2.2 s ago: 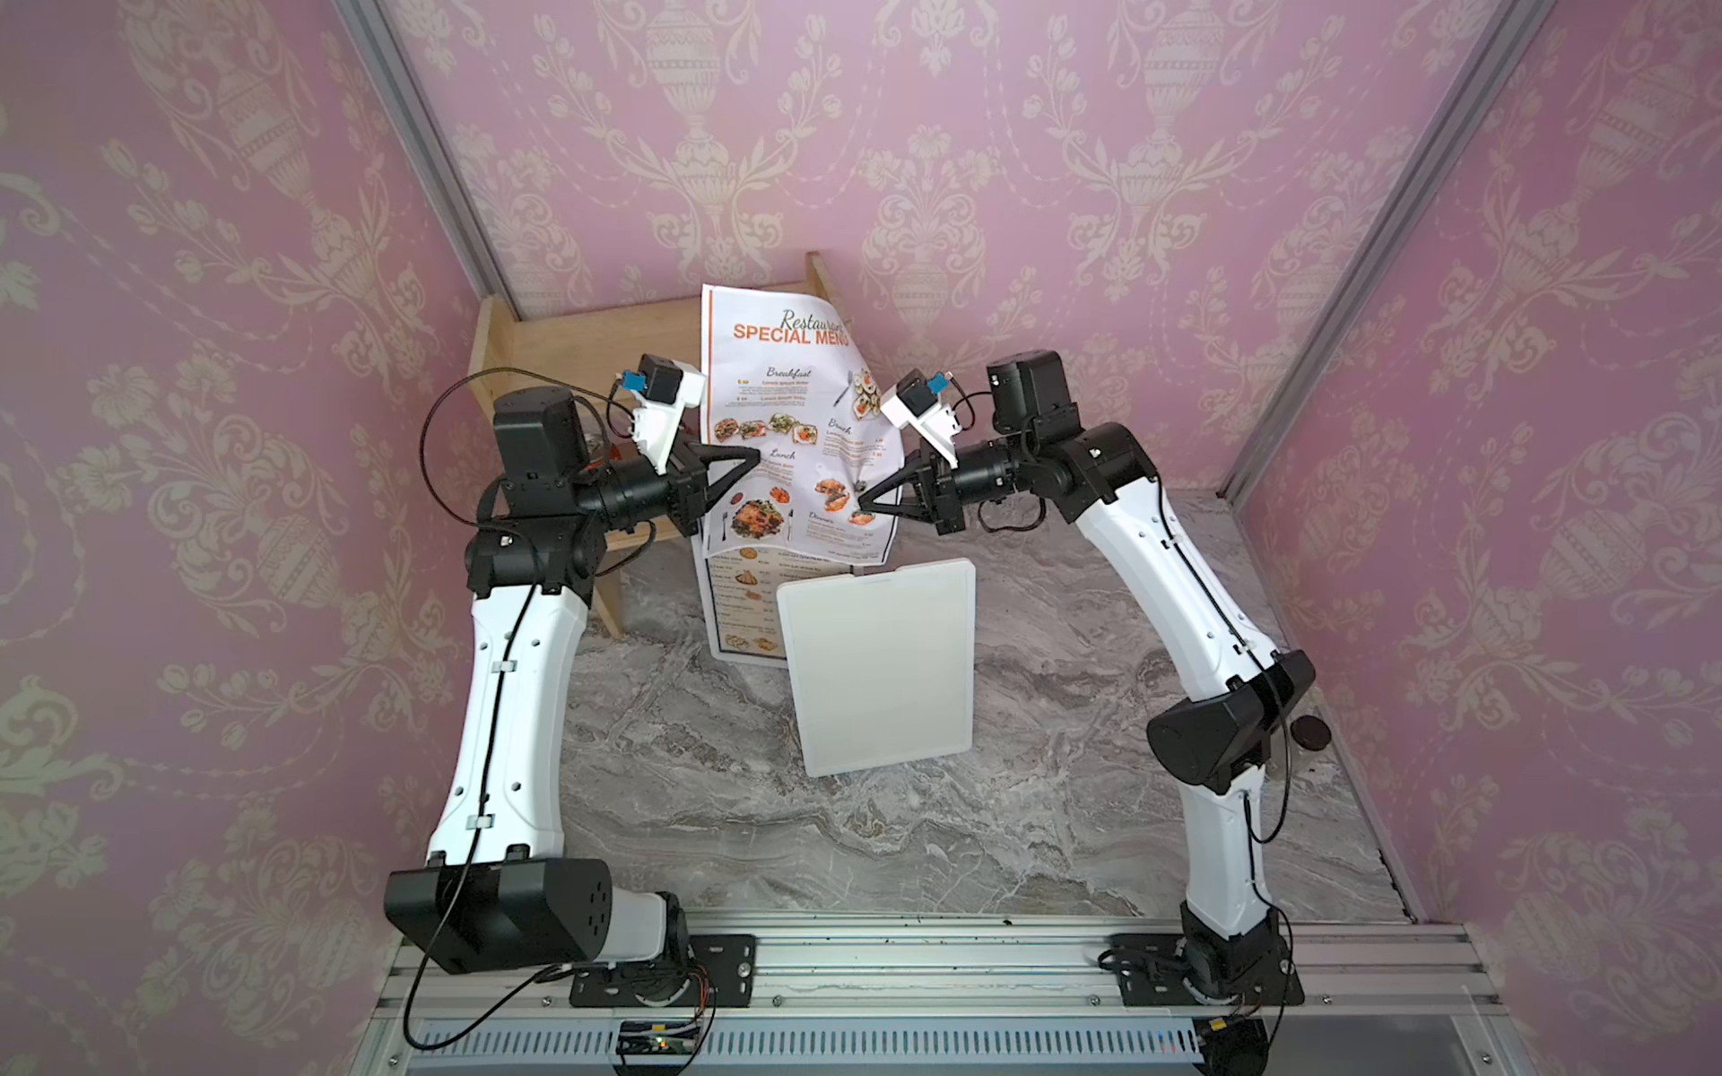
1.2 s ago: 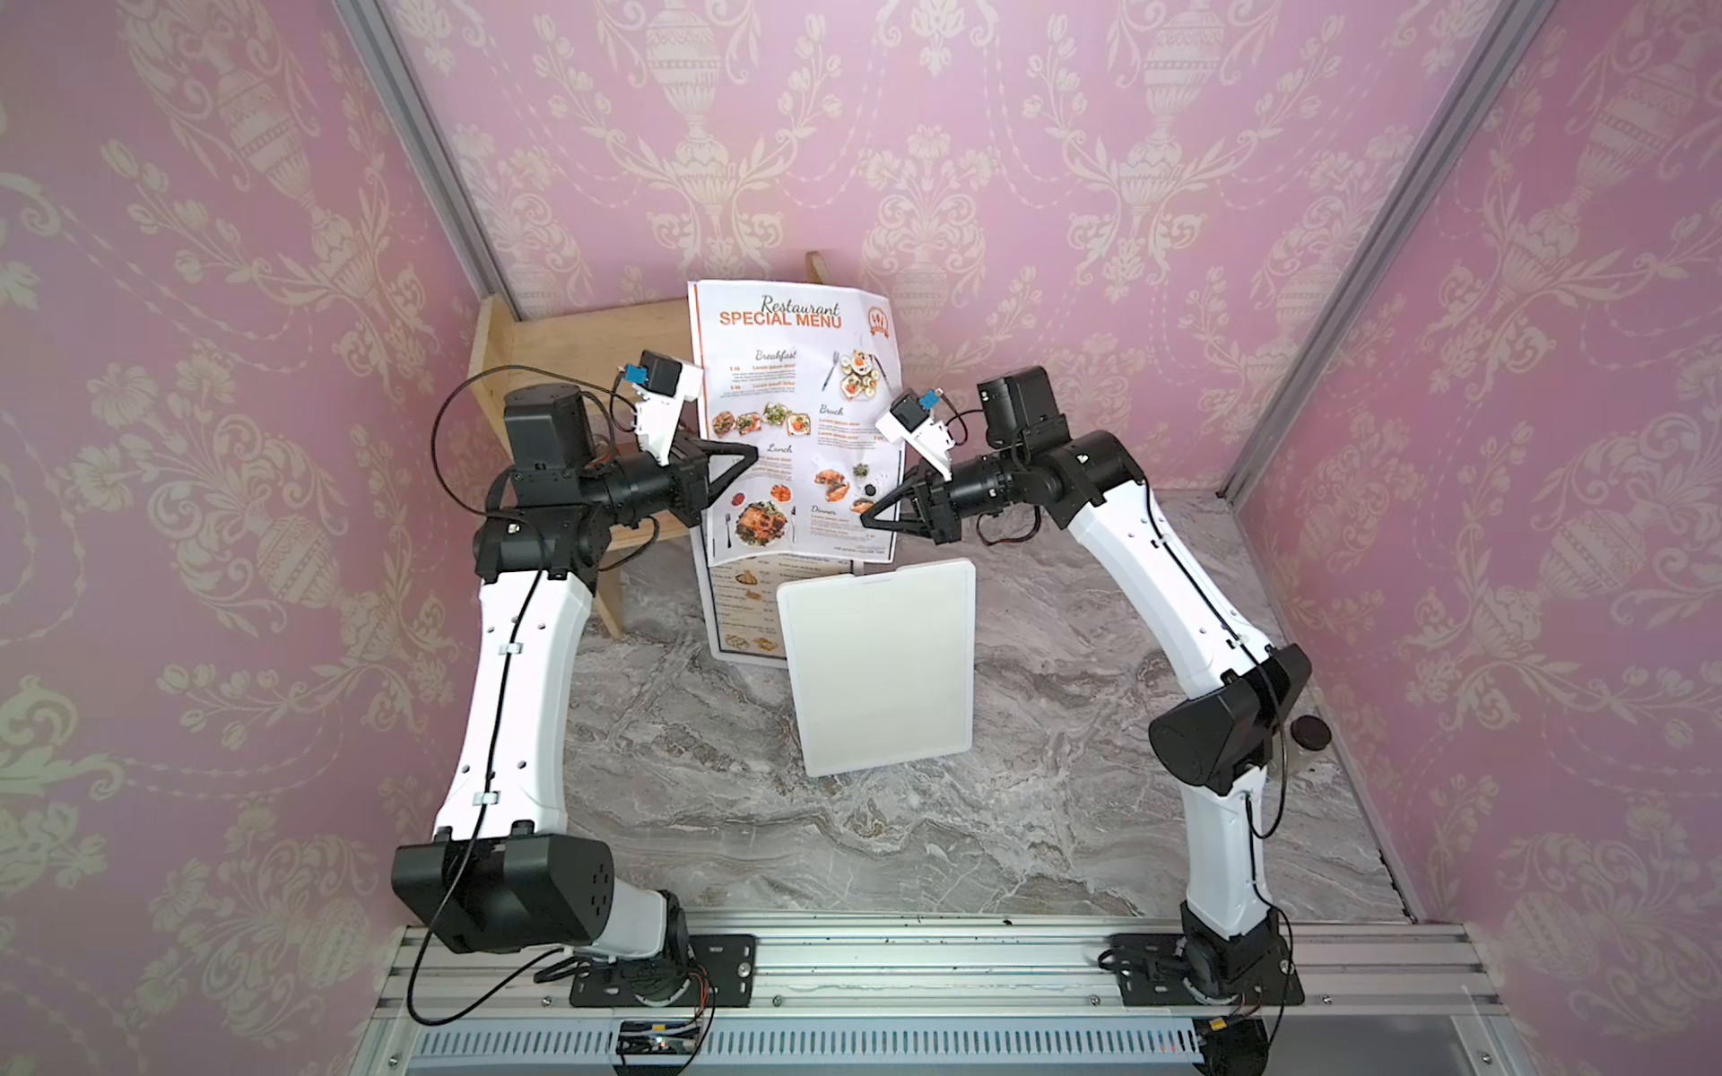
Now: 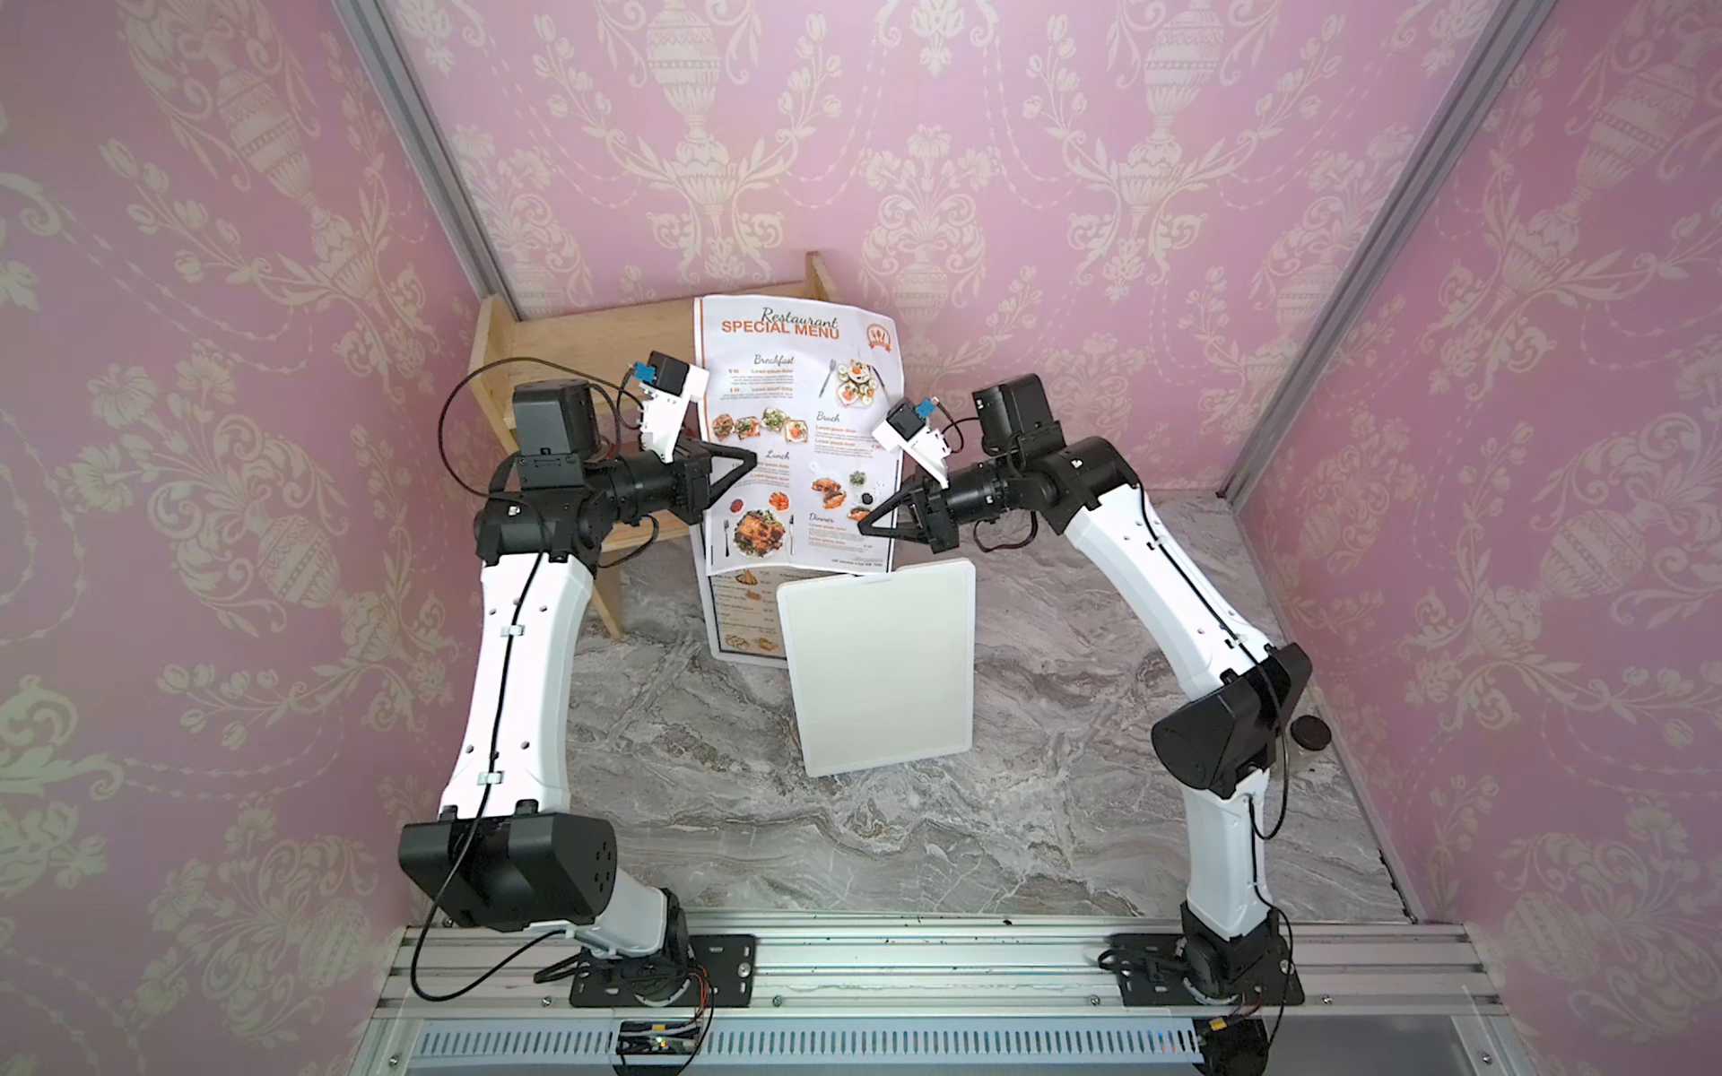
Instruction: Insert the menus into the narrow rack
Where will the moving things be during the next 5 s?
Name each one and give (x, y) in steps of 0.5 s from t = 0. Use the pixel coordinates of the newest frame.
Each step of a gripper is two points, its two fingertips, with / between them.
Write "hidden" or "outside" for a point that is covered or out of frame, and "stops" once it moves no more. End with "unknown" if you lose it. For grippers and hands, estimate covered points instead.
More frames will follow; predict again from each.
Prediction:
restaurant special menu sheet: (802, 438) (805, 436) (805, 441) (809, 448) (817, 447) (826, 447) (832, 448) (837, 449) (844, 446) stops
robot's left gripper: (751, 458)/(751, 458) (758, 450)/(762, 451) (762, 454)/(768, 456) (769, 443)/(781, 448) (785, 437)/(794, 442) (795, 435)/(803, 438) (800, 428)/(807, 431) (807, 422)/(808, 422) (816, 413)/(817, 413) (833, 415)/(833, 415) (822, 419)/(842, 426)
robot's right gripper: (862, 527)/(862, 526) (864, 524)/(865, 523) (866, 529)/(867, 528) (862, 530)/(862, 530) (873, 527)/(873, 526) (879, 526)/(880, 526) (884, 529)/(884, 528) (892, 529)/(892, 529) (896, 529)/(896, 529) (906, 531)/(906, 530) (908, 538)/(908, 538)

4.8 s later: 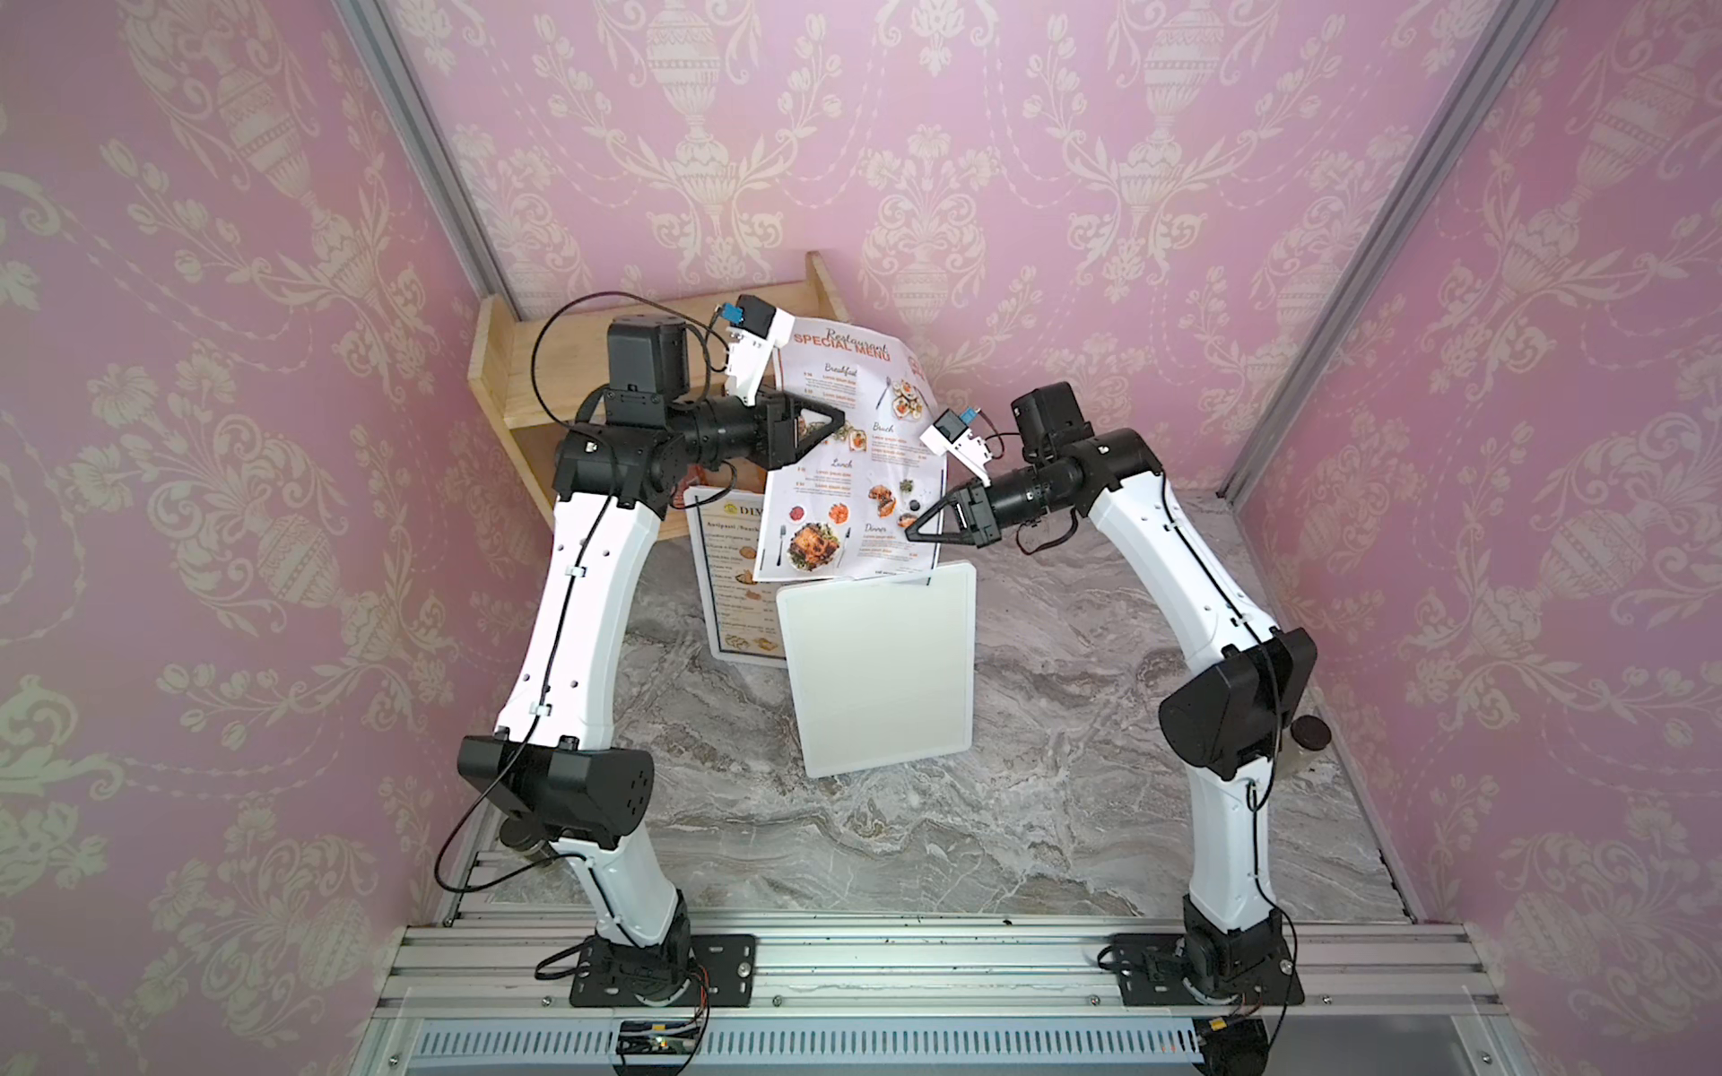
robot's left gripper: (825, 412)/(841, 418) (828, 433)/(834, 435) (820, 444)/(839, 452) (820, 484)/(829, 488) (825, 482)/(825, 482) (833, 478)/(834, 479) (844, 477)/(845, 477) (845, 486)/(846, 486) (843, 496)/(843, 496) (840, 505)/(848, 509) (838, 505)/(849, 510)

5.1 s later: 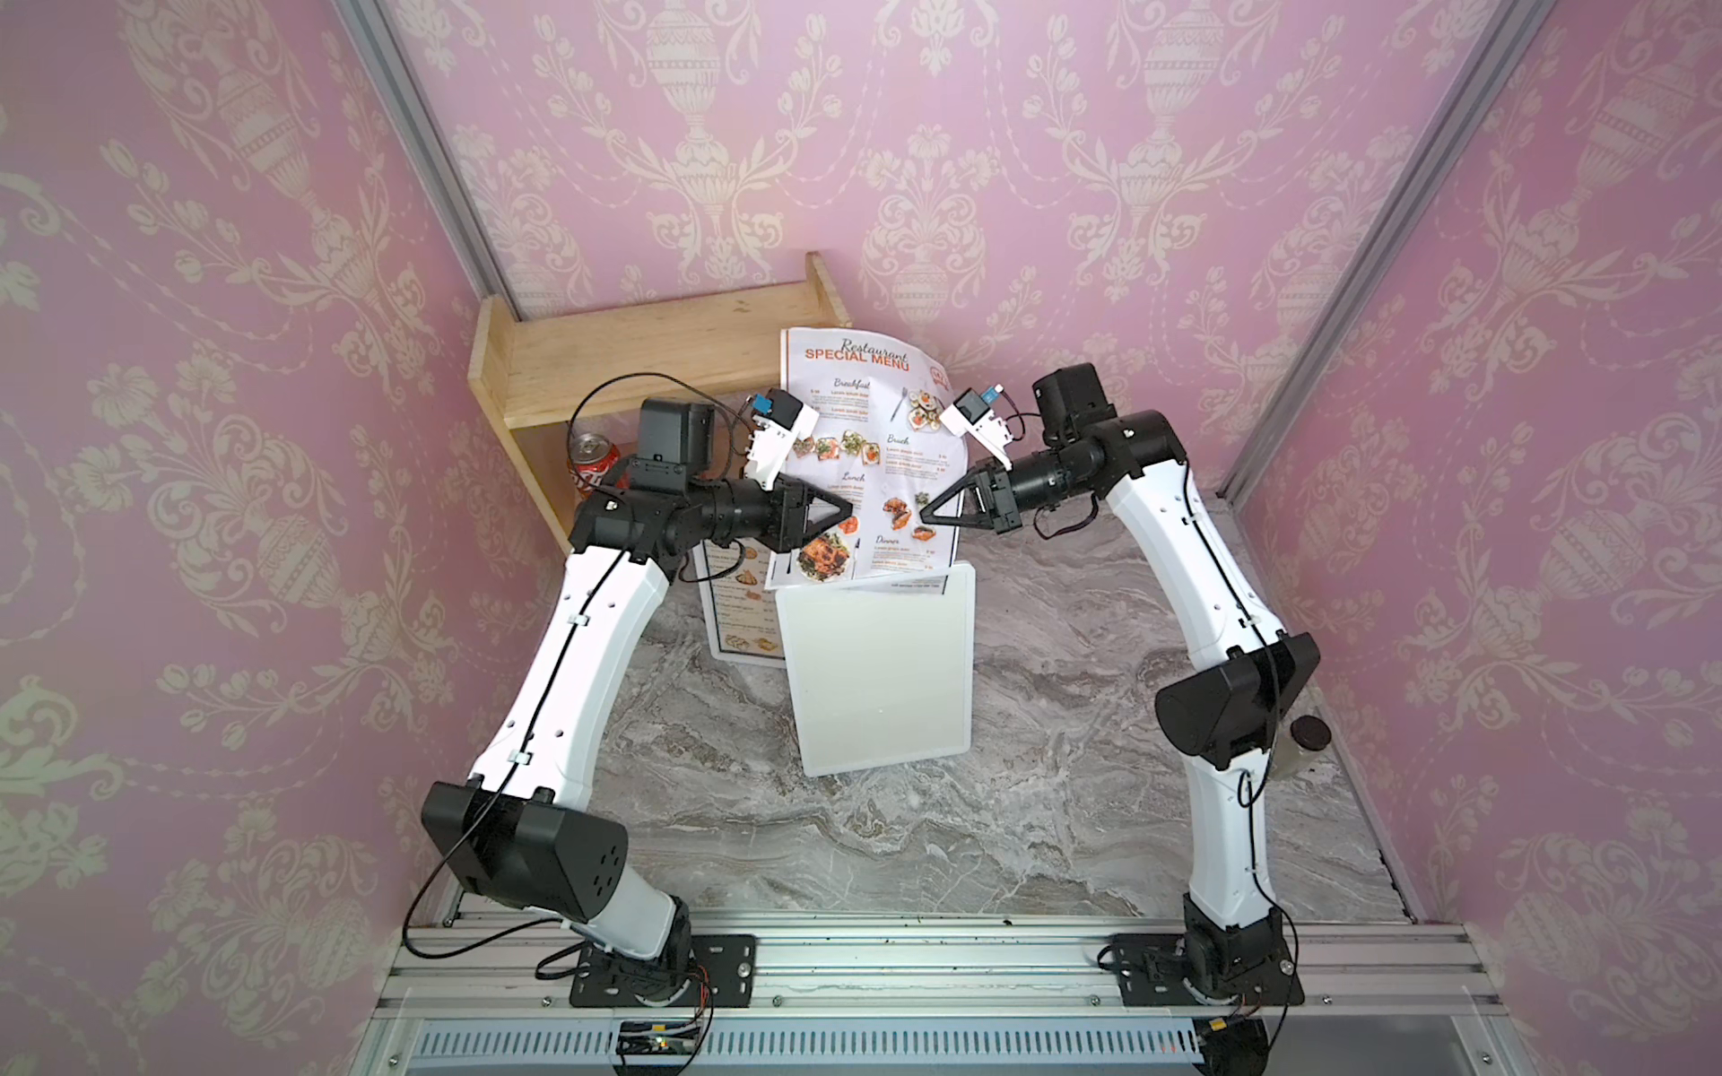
restaurant special menu sheet: (869, 465) (875, 470) (880, 474) (880, 476) (872, 476) (869, 476) (867, 476) (863, 479) (861, 485) (861, 493) (863, 506)
robot's left gripper: (838, 504)/(850, 510) (829, 509)/(844, 515) (831, 518)/(839, 522) (835, 527)/(835, 527) (831, 542)/(832, 543) (821, 532)/(834, 539) (797, 481)/(809, 488) (799, 486)/(800, 486) (798, 497)/(799, 497) (798, 506)/(798, 506) (798, 515)/(799, 516)
robot's right gripper: (923, 517)/(923, 516) (931, 513)/(931, 513) (936, 524)/(936, 523) (936, 521)/(937, 520) (932, 524)/(932, 523) (924, 504)/(927, 491) (919, 475)/(923, 462) (919, 469)/(920, 466) (917, 472)/(917, 470) (918, 480)/(918, 479) (920, 498)/(920, 497)

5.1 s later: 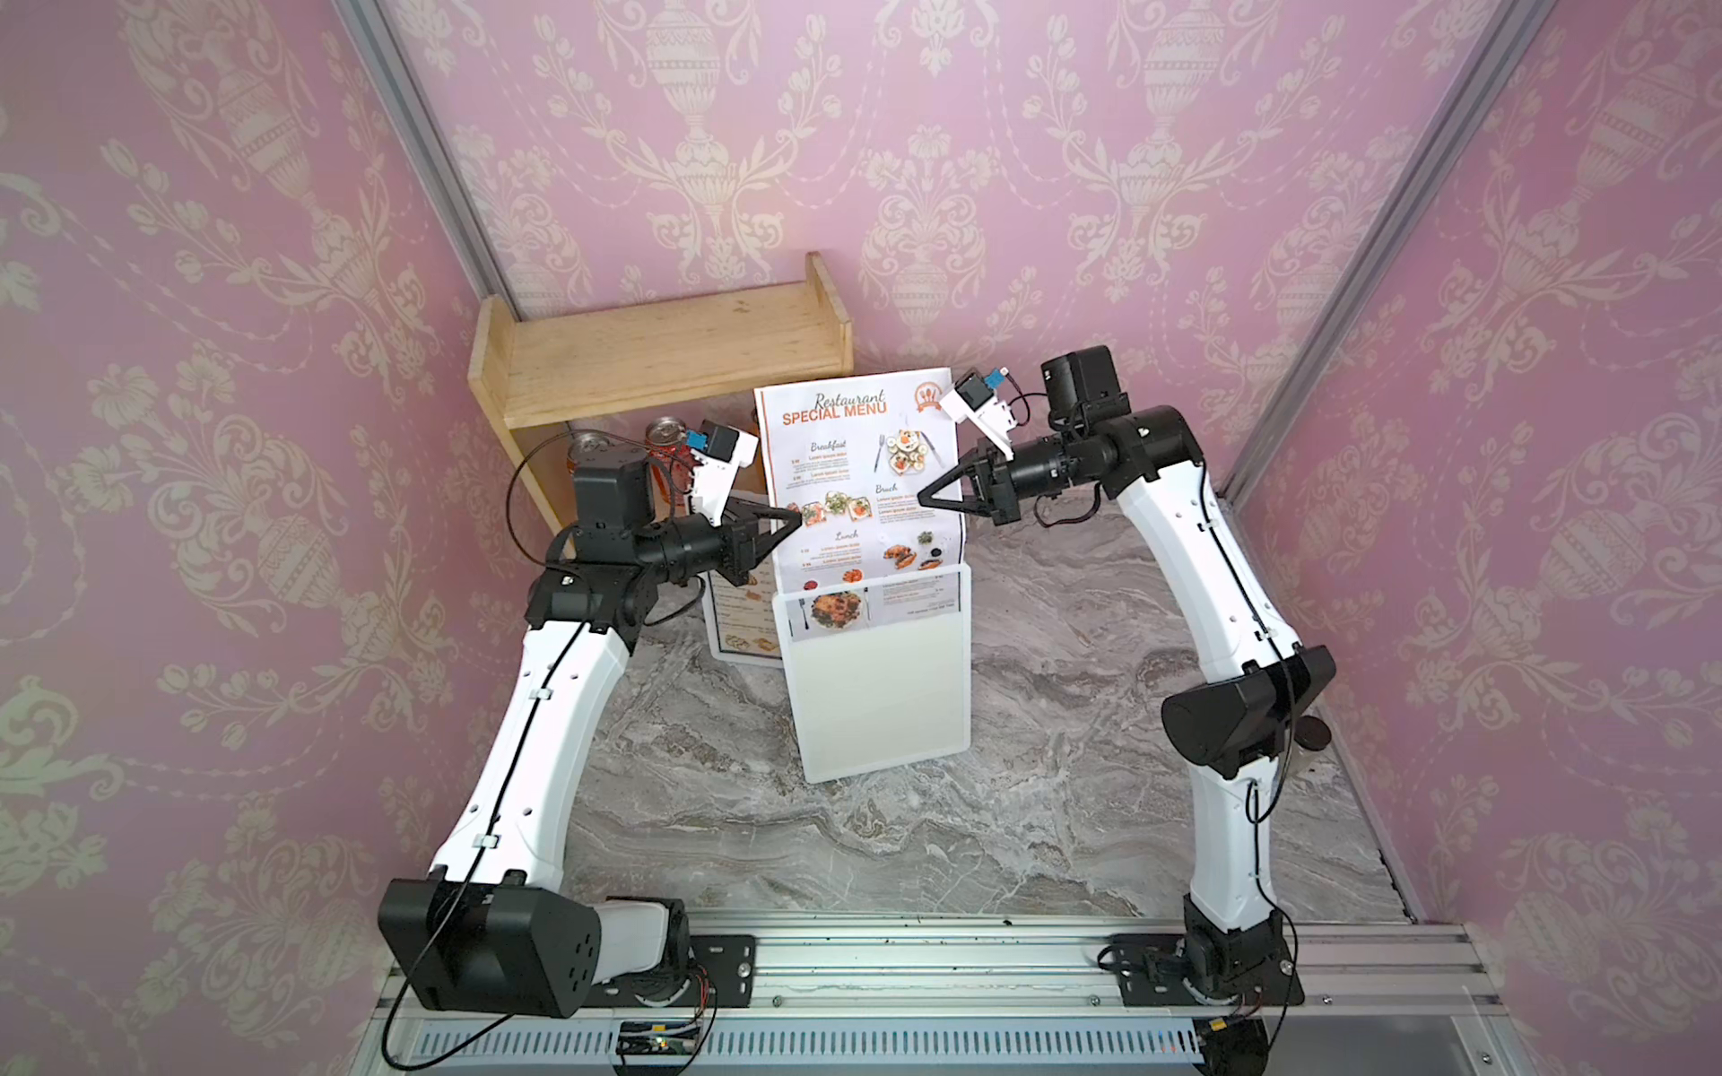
restaurant special menu sheet: (864, 508) (866, 515) (867, 522) (864, 522) (866, 526) (869, 540) (869, 554) (873, 563) (877, 567) (877, 574) (877, 589)
robot's right gripper: (920, 499)/(921, 498) (920, 504)/(920, 503) (921, 514)/(922, 513) (925, 504)/(928, 493) (929, 488)/(929, 485) (925, 503)/(926, 502) (932, 513)/(932, 512) (937, 531)/(937, 530) (939, 494)/(943, 485) (939, 493)/(939, 492) (939, 507)/(940, 506)

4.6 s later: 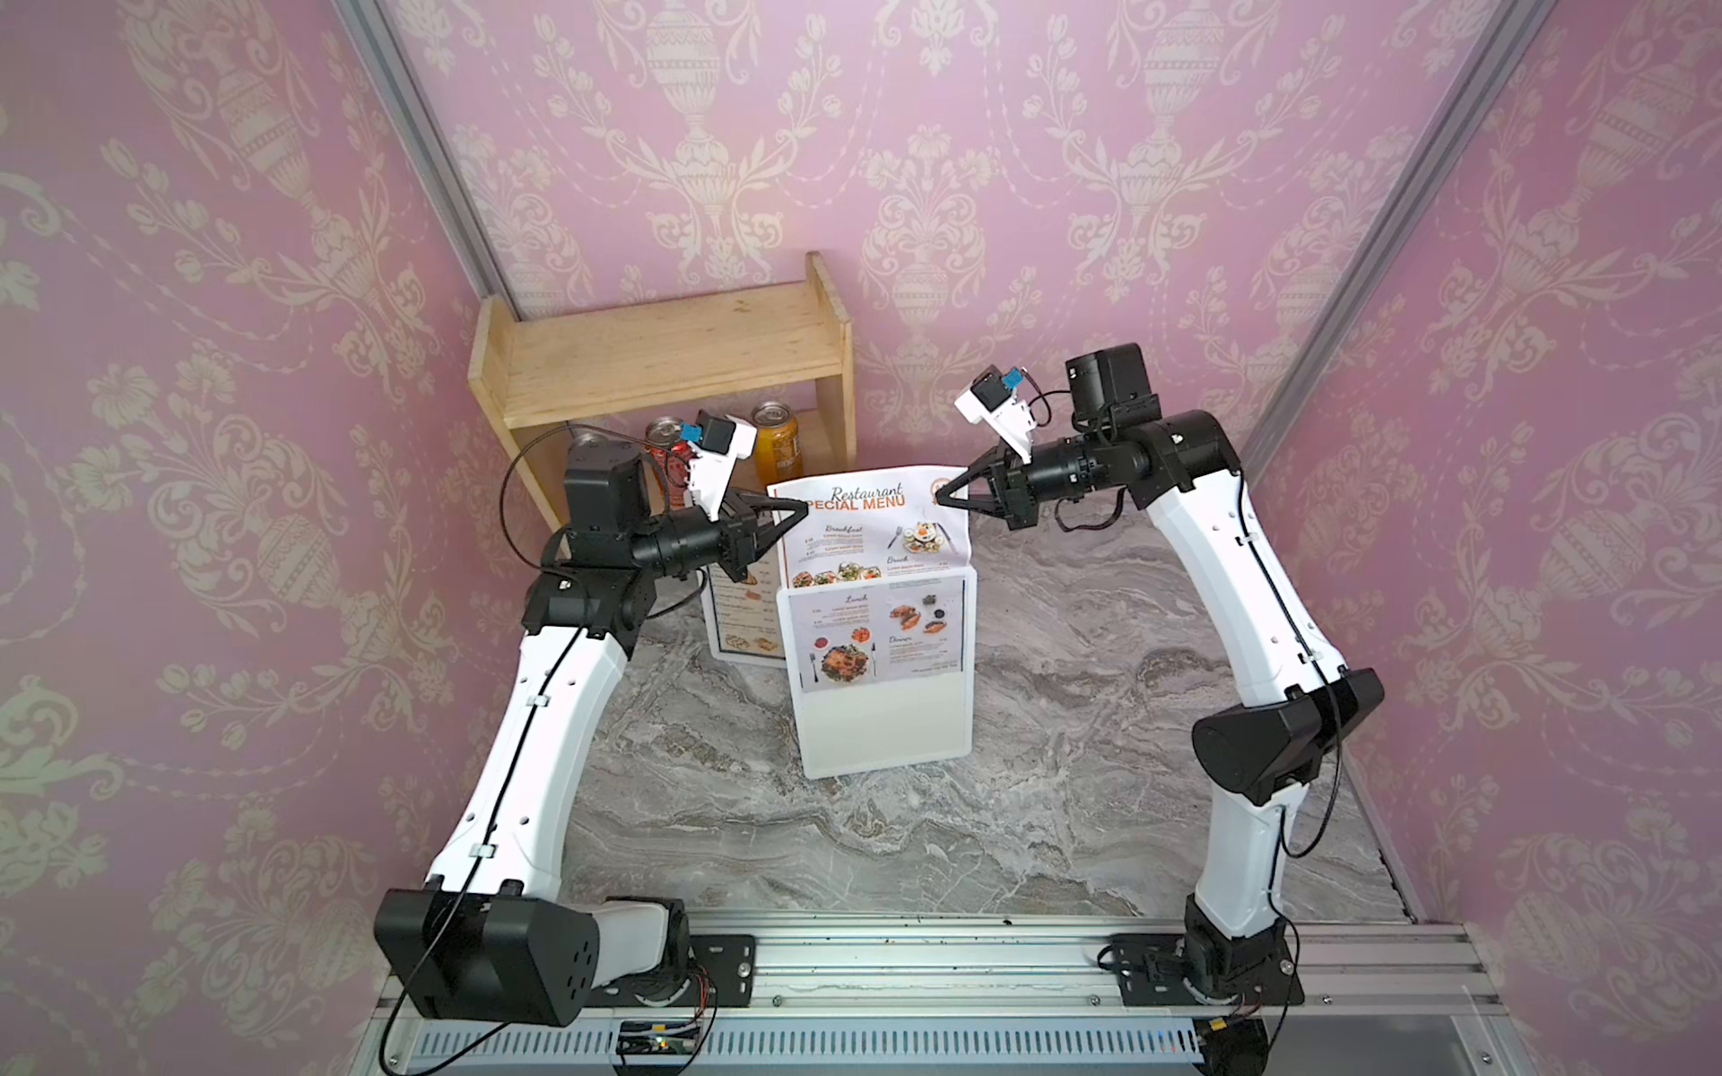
restaurant special menu sheet: (877, 576) (877, 592) (877, 600) (878, 610) (880, 616) (880, 616) (880, 619) (880, 627) (880, 634) stops
robot's left gripper: (804, 507)/(805, 508) (807, 523)/(808, 524) (807, 537)/(808, 537) (807, 547)/(809, 548) (800, 527)/(815, 539) (803, 521)/(810, 528) (807, 534)/(808, 535) (808, 544)/(808, 544) (807, 559)/(808, 559) stops
robot's right gripper: (938, 497)/(939, 496) (940, 510)/(940, 509) (941, 517)/(941, 516) (940, 525)/(940, 524) (942, 524)/(944, 519) (945, 511)/(947, 506) (945, 512)/(945, 511) (944, 524)/(944, 523) (944, 535)/(945, 534) stops

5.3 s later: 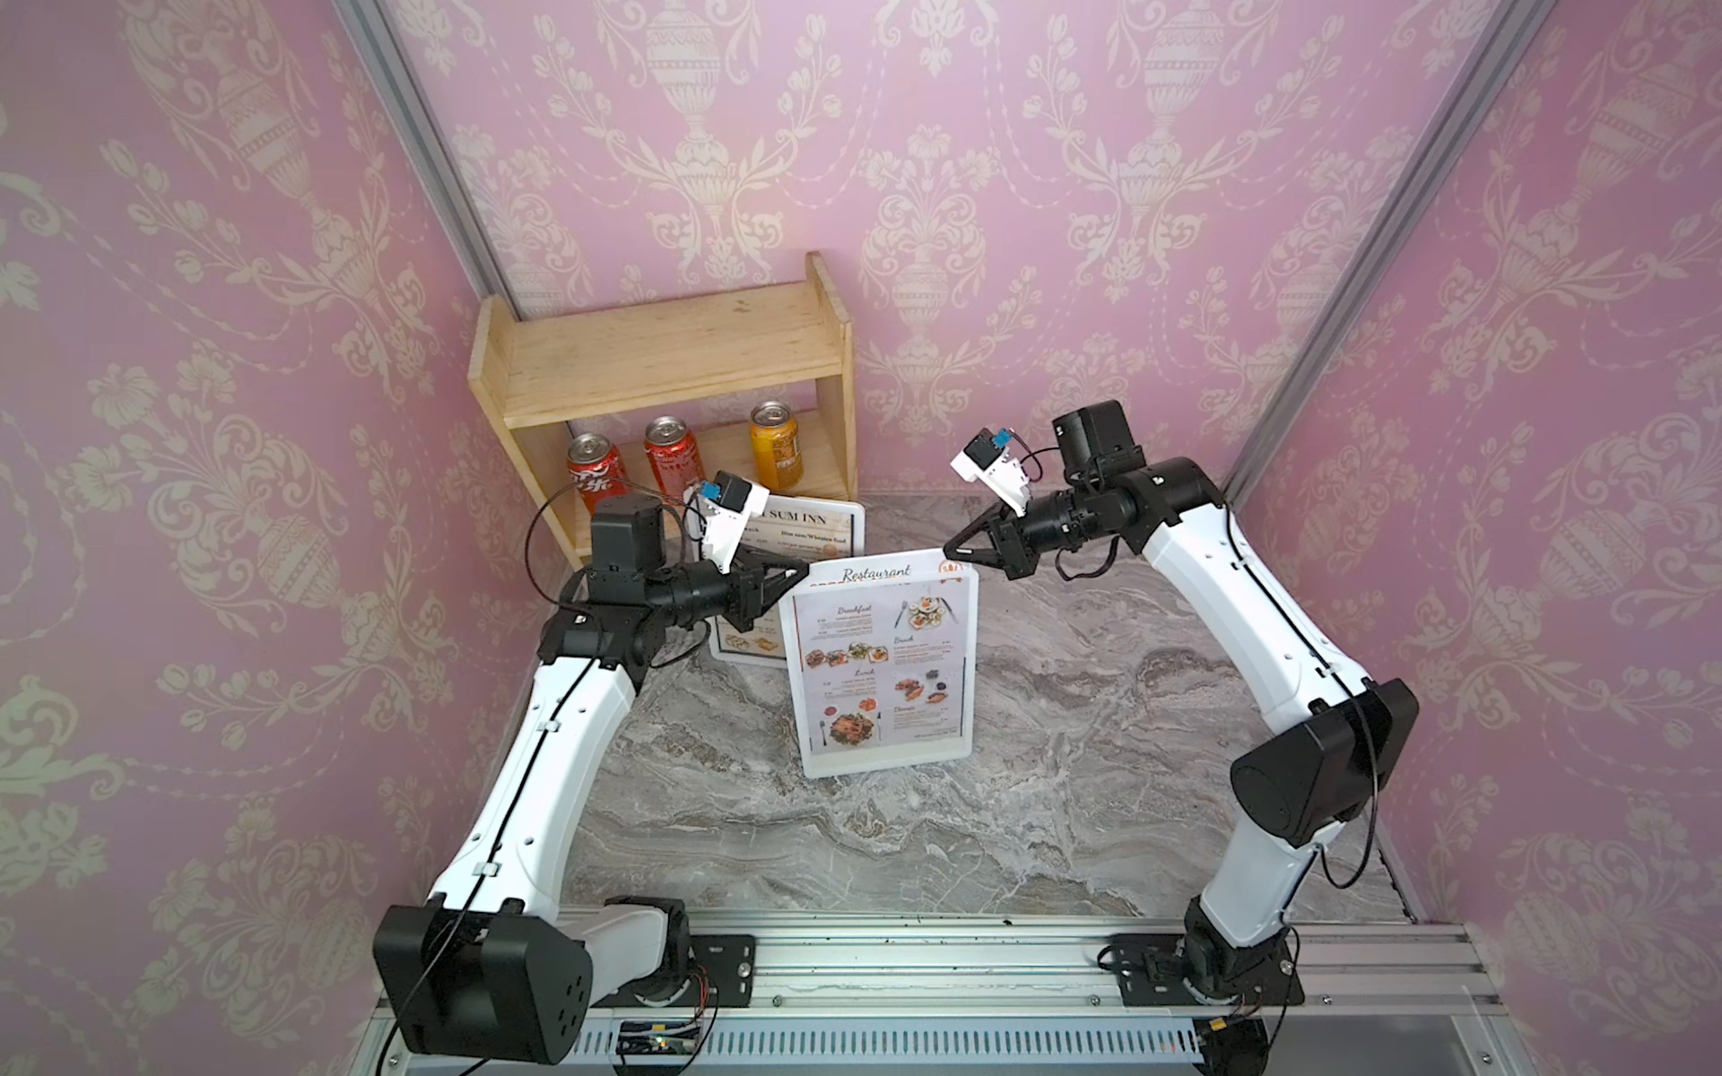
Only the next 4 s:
robot's left gripper: (803, 566)/(808, 569) (802, 576)/(806, 579) (773, 534)/(823, 567) (759, 532)/(815, 557) (760, 537)/(815, 561) (717, 531)/(785, 550) (630, 644)/(706, 634) (651, 682)/(717, 673) (650, 650)/(716, 642)
robot's right gripper: (946, 553)/(946, 552) (942, 560)/(947, 553) (906, 537)/(946, 499) (868, 537)/(930, 502) (871, 561)/(934, 528) (903, 519)/(971, 490) (1093, 609)/(1168, 599) (1091, 644)/(1158, 639) (1104, 648)/(1170, 653)

